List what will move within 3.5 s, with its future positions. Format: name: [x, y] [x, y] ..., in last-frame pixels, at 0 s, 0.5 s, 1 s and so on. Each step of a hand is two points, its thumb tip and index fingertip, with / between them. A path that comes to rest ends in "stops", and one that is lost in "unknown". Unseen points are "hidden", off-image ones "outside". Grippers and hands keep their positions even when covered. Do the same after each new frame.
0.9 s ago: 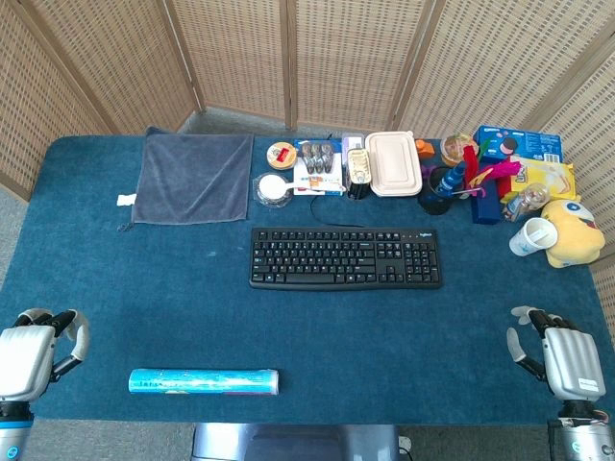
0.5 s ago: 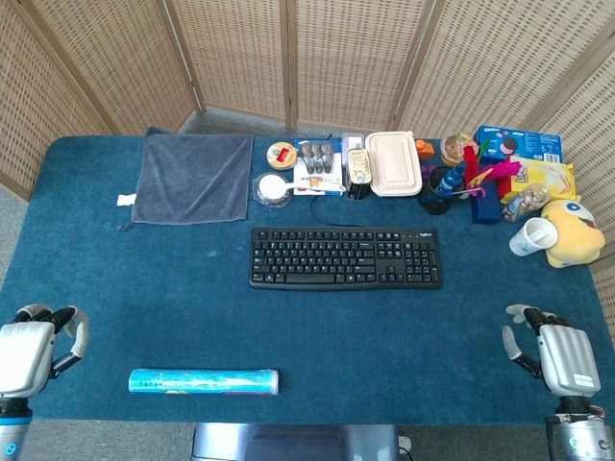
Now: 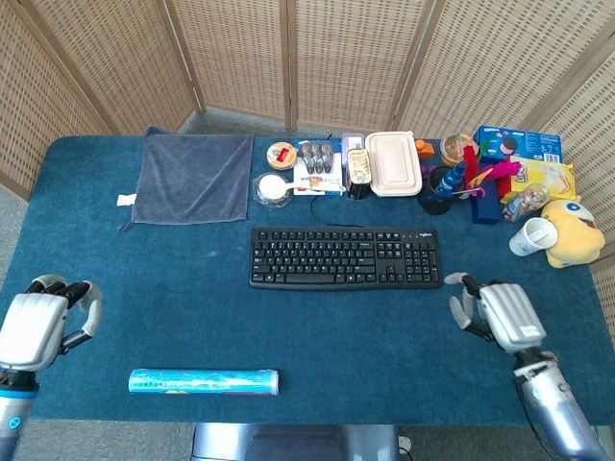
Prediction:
left robot hand: [97, 301]/[84, 306] [106, 291]/[92, 298] [112, 290]/[97, 298] [115, 291]/[99, 300] [116, 292]/[100, 302] [114, 292]/[98, 302] [104, 300]/[89, 309] [82, 327]/[70, 337]
right robot hand: [453, 300]/[445, 279] [423, 277]/[424, 266] [418, 274]/[423, 268] [419, 276]/[425, 272] [420, 277]/[427, 274] [420, 277]/[428, 274] [431, 270]/[436, 264] [464, 283]/[464, 270]

